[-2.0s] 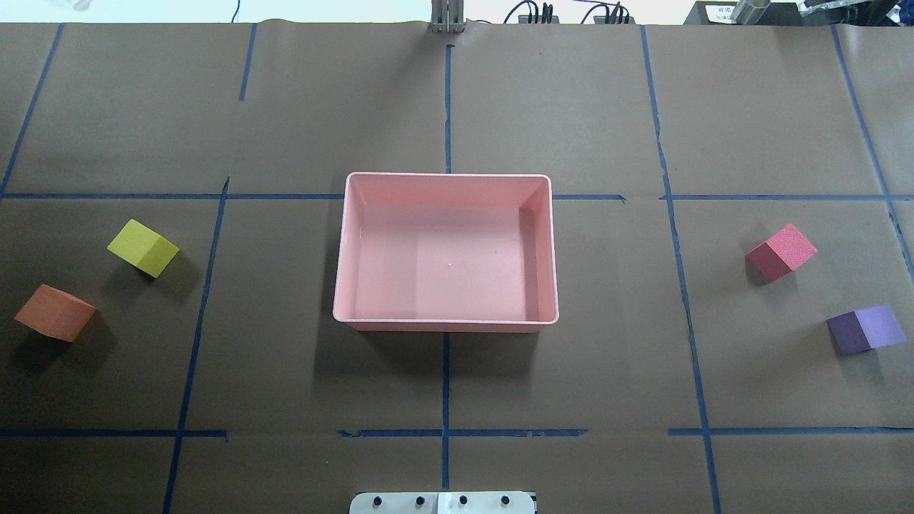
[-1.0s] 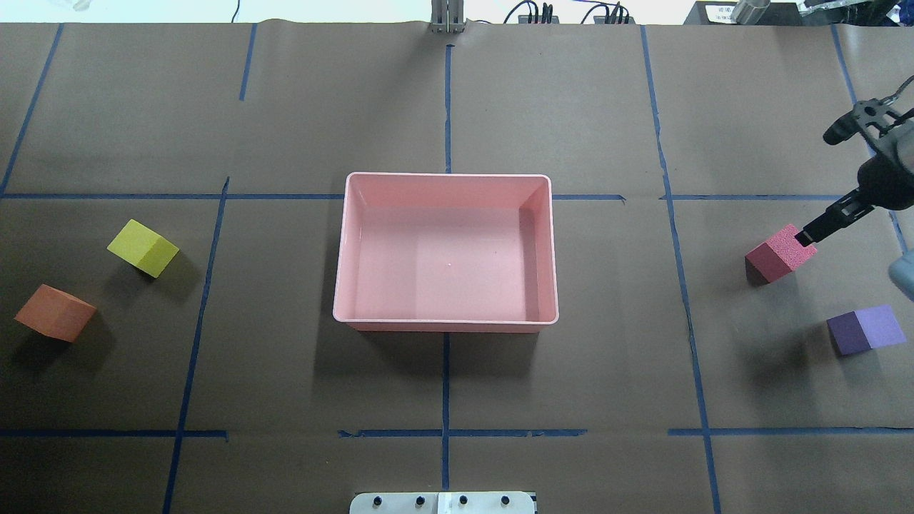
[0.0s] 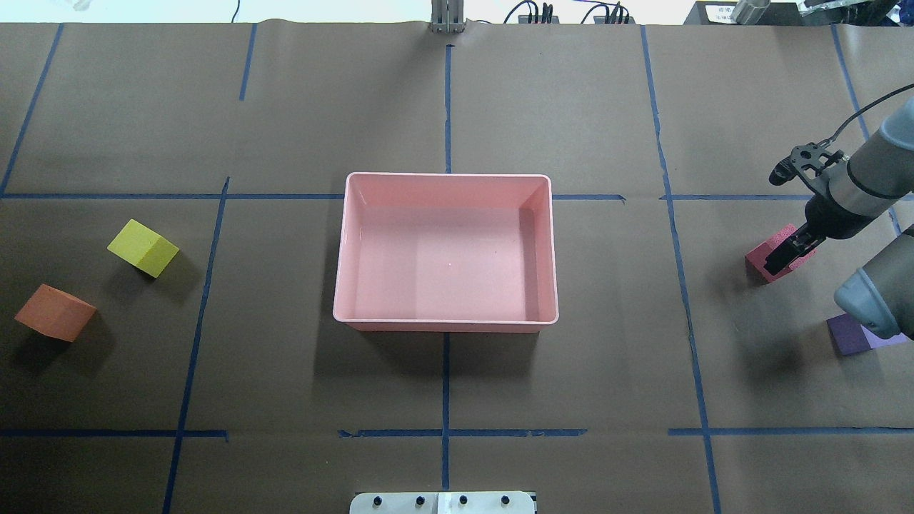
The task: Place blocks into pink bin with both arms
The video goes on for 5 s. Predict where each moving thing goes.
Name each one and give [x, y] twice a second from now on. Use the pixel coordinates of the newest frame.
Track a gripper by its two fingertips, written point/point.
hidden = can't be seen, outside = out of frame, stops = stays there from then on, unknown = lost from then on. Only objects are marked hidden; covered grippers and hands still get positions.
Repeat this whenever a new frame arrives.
red-pink block: [781, 253] [767, 256] [745, 238] [638, 210] [526, 240] [476, 283] stops
yellow block: [143, 248] [143, 248] [143, 248] [143, 248] [143, 248] [143, 248] [143, 248] [143, 248] [143, 248] [144, 248] [160, 236]
robot's left gripper: outside outside outside outside outside outside outside [41, 198]/[80, 224] [100, 224]/[140, 246] [118, 242]/[158, 261] [136, 250]/[173, 268]
robot's right gripper: [764, 276]/[799, 251] [754, 275]/[778, 257] [698, 237]/[725, 224] [580, 206]/[614, 206] [470, 224]/[511, 231] [434, 236]/[494, 245] [487, 211]/[547, 209] [608, 177]/[663, 164] [685, 177]/[737, 158] [695, 180]/[747, 161] [697, 182]/[749, 163]

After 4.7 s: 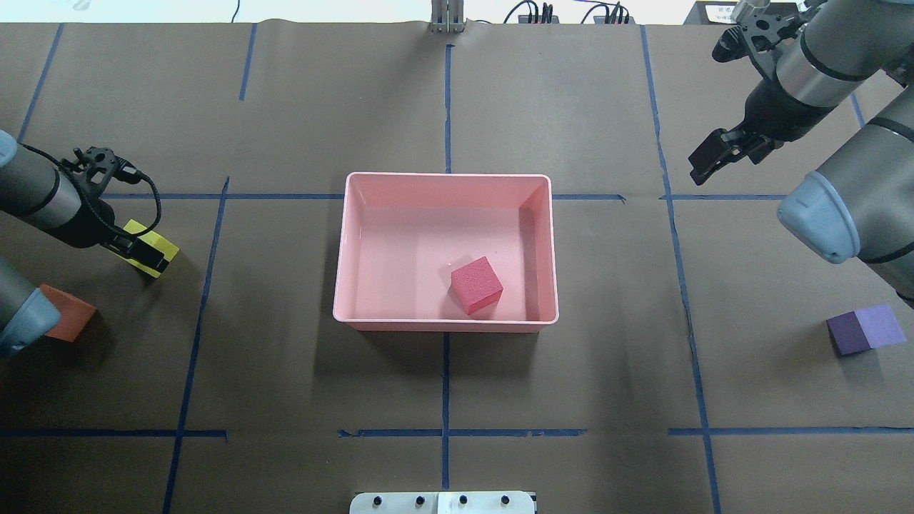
yellow block: [144, 248] [175, 224] [206, 200] [270, 224] [354, 277] [388, 298] stops
purple block: [865, 330] [865, 330] [865, 330] [865, 330] [865, 330] [865, 330] [865, 330] [865, 330] [852, 326] [810, 287] [663, 229]
robot's left gripper: [127, 249]/[166, 268] [151, 249]/[176, 260] [194, 210]/[222, 215] [298, 194]/[334, 190] [339, 221]/[402, 212] [340, 223]/[404, 213] [340, 223]/[404, 213] [337, 224]/[400, 214] [334, 225]/[397, 216] [283, 236]/[345, 243] [193, 231]/[248, 254]
robot's right gripper: [696, 181]/[747, 162] [707, 186]/[757, 165] [767, 206]/[813, 180] [849, 261]/[891, 231] [881, 299]/outside [856, 312]/[904, 295] [849, 332]/[896, 314] [846, 345]/[889, 326] [828, 333]/[856, 320] [770, 282]/[801, 273] [641, 225]/[679, 223]

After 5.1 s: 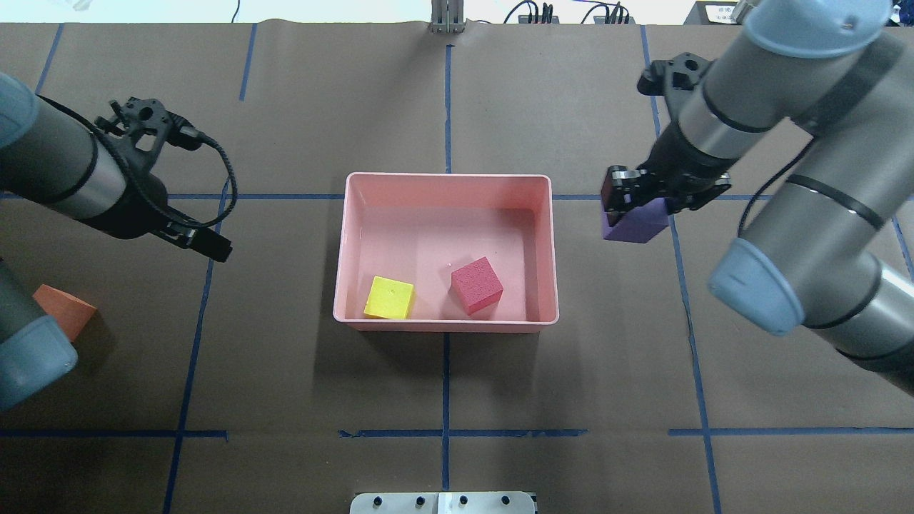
purple block: [636, 218] [509, 221] [419, 226] [395, 240] [407, 253] stops
orange block: [56, 313] [56, 313] [56, 313] [56, 313] [56, 313] [56, 313] [58, 314] [70, 320] [101, 280] [172, 221] [288, 202]
robot's left gripper: [176, 228]/[229, 253] [80, 230]/[127, 263] [19, 268]/[61, 303] [9, 286]/[50, 313] [12, 291]/[55, 314] [31, 298]/[73, 320] [49, 308]/[86, 328] [68, 320]/[92, 334] [94, 277]/[119, 290] [171, 210]/[204, 218] [307, 207]/[347, 208]
robot's right gripper: [615, 222]/[654, 221] [489, 221]/[529, 225] [443, 228]/[504, 236] [456, 236]/[517, 241] [473, 241]/[533, 245] [481, 245]/[541, 248] [487, 247]/[546, 250] [492, 245]/[551, 246] [517, 232]/[576, 229] [574, 211]/[632, 202] [673, 188]/[726, 170]

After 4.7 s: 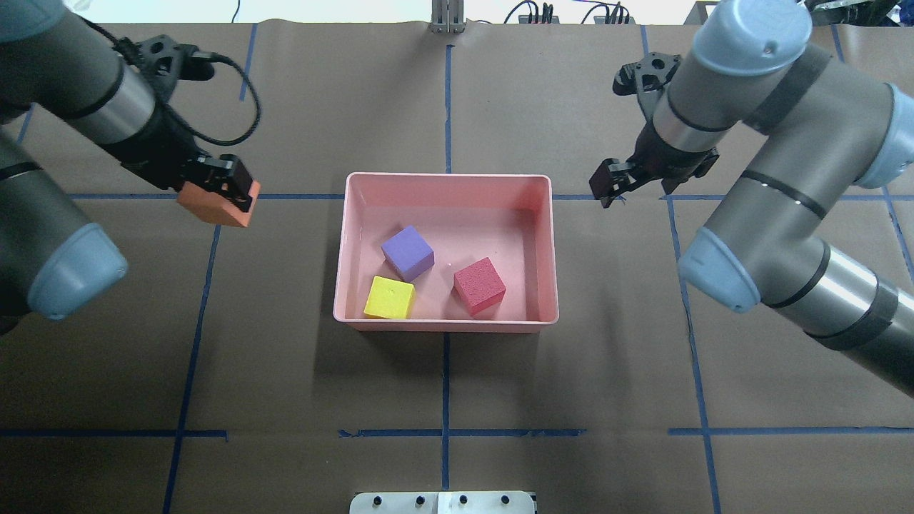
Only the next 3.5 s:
orange block: [219, 198] [355, 206] [454, 213] [483, 216] stops
robot's left gripper: [235, 203]/[273, 206] [375, 208]/[416, 207] [436, 208]/[489, 204] [383, 205]/[443, 207] [229, 181]/[284, 196] [21, 185]/[79, 203] outside outside
robot's right gripper: [620, 200]/[676, 186] [729, 180]/[779, 159] [825, 182]/[871, 155] outside outside outside stops

